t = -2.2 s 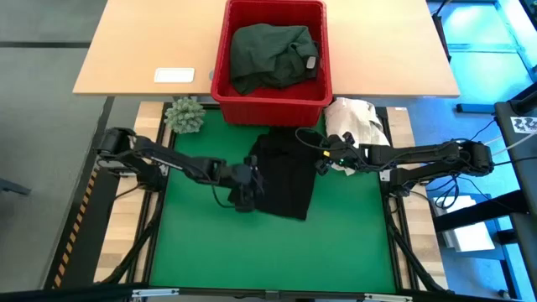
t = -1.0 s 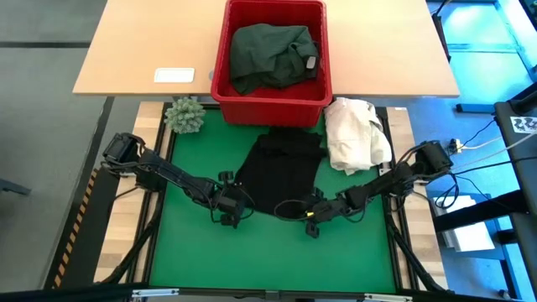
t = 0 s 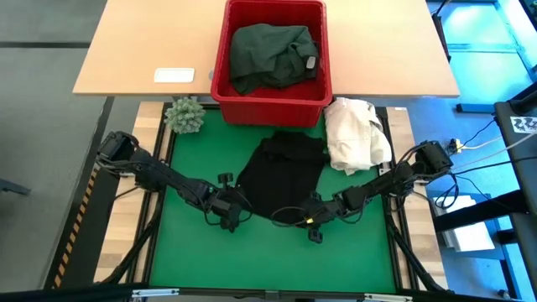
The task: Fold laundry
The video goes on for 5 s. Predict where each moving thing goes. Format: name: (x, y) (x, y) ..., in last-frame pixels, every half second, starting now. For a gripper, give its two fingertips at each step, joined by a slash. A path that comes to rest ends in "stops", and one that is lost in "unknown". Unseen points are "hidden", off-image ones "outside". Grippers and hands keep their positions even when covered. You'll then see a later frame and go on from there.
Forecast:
black garment: (280, 178) (281, 177) (283, 179) (282, 180) (278, 183) (274, 185) (273, 185) (272, 186) (271, 189) (269, 192) (267, 203)
left gripper: (237, 195)/(238, 200) (243, 197)/(243, 201) (242, 197)/(242, 201) (239, 200)/(239, 205) (234, 201)/(234, 205) (228, 199)/(228, 204) (227, 198)/(227, 203) (237, 202)/(237, 206) (243, 211)/(243, 215) (249, 219)/(249, 223) (245, 228)/(245, 233)
right gripper: (302, 214)/(302, 218) (300, 209)/(300, 213) (305, 212)/(305, 216) (308, 214)/(308, 218) (309, 214)/(309, 218) (310, 214)/(310, 218) (309, 212)/(309, 216) (305, 208)/(305, 212) (298, 202)/(298, 206) (291, 195)/(291, 200) (283, 191)/(283, 195)

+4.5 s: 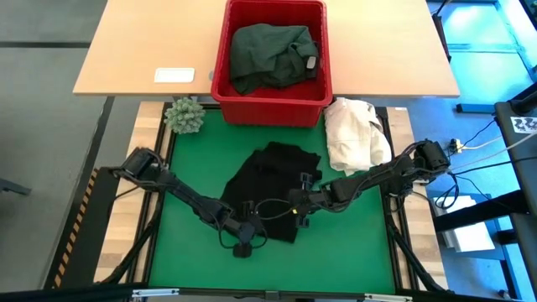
black garment: (269, 192) (267, 203) (266, 213) stops
left gripper: (249, 219)/(249, 223) (245, 228)/(245, 233) (241, 238)/(240, 242) (239, 241)/(238, 245) (239, 241)/(238, 245) (239, 241)/(238, 245) (239, 241)/(238, 245) (239, 241)/(238, 245) (243, 237)/(242, 242) (247, 234)/(246, 238) (251, 231)/(250, 235)
right gripper: (291, 195)/(291, 200) (283, 191)/(283, 195) (275, 187)/(275, 191) (272, 171)/(272, 175) (281, 177)/(281, 181) (288, 181)/(288, 185) (291, 175)/(291, 180) (295, 171)/(295, 175) (291, 204)/(291, 208) (286, 236)/(286, 241) (281, 268)/(281, 273)

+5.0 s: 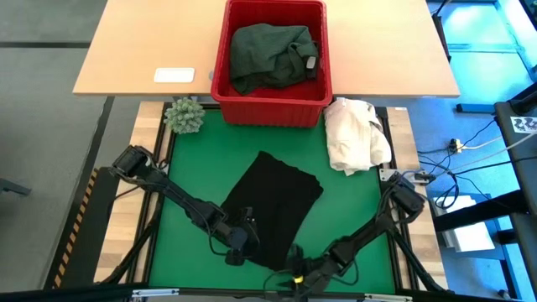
black garment: (268, 211) (268, 210) (268, 206) (268, 204) (268, 204) (269, 206) (276, 215) (278, 218) (278, 218) (278, 215) (278, 207)
left gripper: (251, 231)/(250, 235) (251, 230)/(251, 234) (253, 228)/(252, 232) (250, 230)/(250, 234) (246, 233)/(245, 237) (242, 230)/(241, 235) (241, 230)/(241, 234) (240, 228)/(239, 233) (238, 228)/(237, 233) (238, 232)/(237, 237) (240, 237)/(239, 241)
right gripper: (281, 268)/(281, 273) (282, 261)/(282, 266) (285, 249)/(284, 253) (285, 249)/(284, 253) (282, 253)/(282, 258) (284, 255)/(284, 259) (288, 264)/(288, 268) (296, 253)/(296, 258) (308, 231)/(307, 235) (317, 204)/(316, 208) (314, 189)/(313, 193)

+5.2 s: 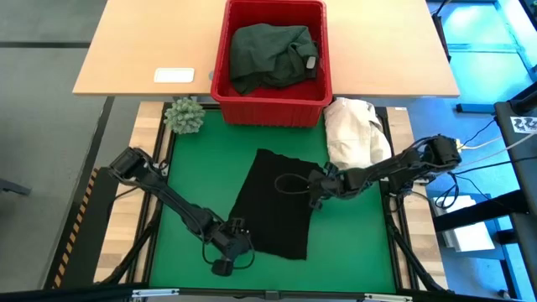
left gripper: (241, 238)/(240, 242) (244, 227)/(243, 232) (238, 227)/(237, 231) (235, 231)/(235, 235) (242, 238)/(241, 242) (249, 245)/(248, 249) (250, 244)/(249, 249) (249, 245)/(248, 249) (252, 245)/(251, 249) (262, 243)/(261, 247) (266, 238)/(265, 243)
right gripper: (311, 184)/(310, 188) (307, 198)/(306, 202) (299, 230)/(299, 234) (302, 233)/(302, 237) (307, 232)/(307, 236) (310, 243)/(310, 247) (316, 257)/(315, 261) (300, 268)/(300, 272) (290, 255)/(291, 258) (296, 237)/(296, 241) (305, 227)/(305, 230)

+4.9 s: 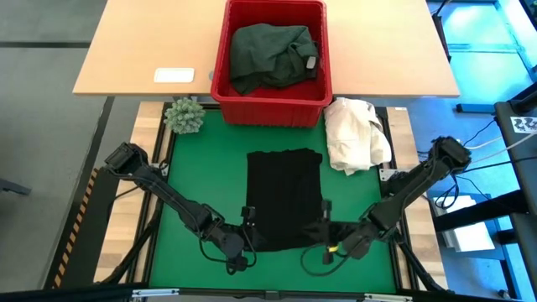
left gripper: (265, 239)/(264, 243) (267, 235)/(265, 240) (267, 231)/(265, 238) (266, 227)/(264, 235) (264, 225)/(261, 235) (258, 231)/(254, 242) (254, 234)/(249, 247) (256, 235)/(251, 248) stops
right gripper: (303, 227)/(303, 231) (312, 224)/(312, 227) (315, 221)/(315, 224) (315, 218)/(315, 221) (313, 214)/(314, 220) (321, 223)/(324, 234) (320, 226)/(325, 239) (317, 226)/(323, 240) (314, 227)/(320, 242) stops

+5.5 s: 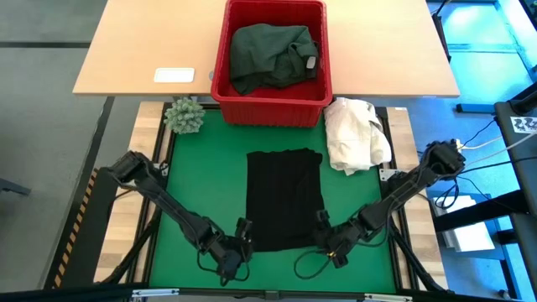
black garment: (286, 200) (286, 200) (286, 200) (286, 200) (287, 201) (287, 202) (287, 214) (286, 226) stops
left gripper: (253, 242)/(248, 255) (253, 243)/(249, 252) (254, 243)/(251, 250) (254, 243)/(253, 247) (255, 243)/(254, 246) (258, 241)/(257, 244) (258, 253)/(258, 256) (259, 264)/(258, 268) (251, 263)/(250, 267) (253, 263)/(252, 266) (253, 255)/(253, 258)
right gripper: (315, 232)/(321, 245) (317, 234)/(321, 243) (319, 235)/(322, 241) (321, 236)/(322, 240) (320, 236)/(322, 240) (320, 238)/(322, 241) (322, 248)/(323, 252) (324, 259)/(325, 262) (323, 264)/(325, 267) (321, 258)/(323, 262) (322, 249)/(324, 253)

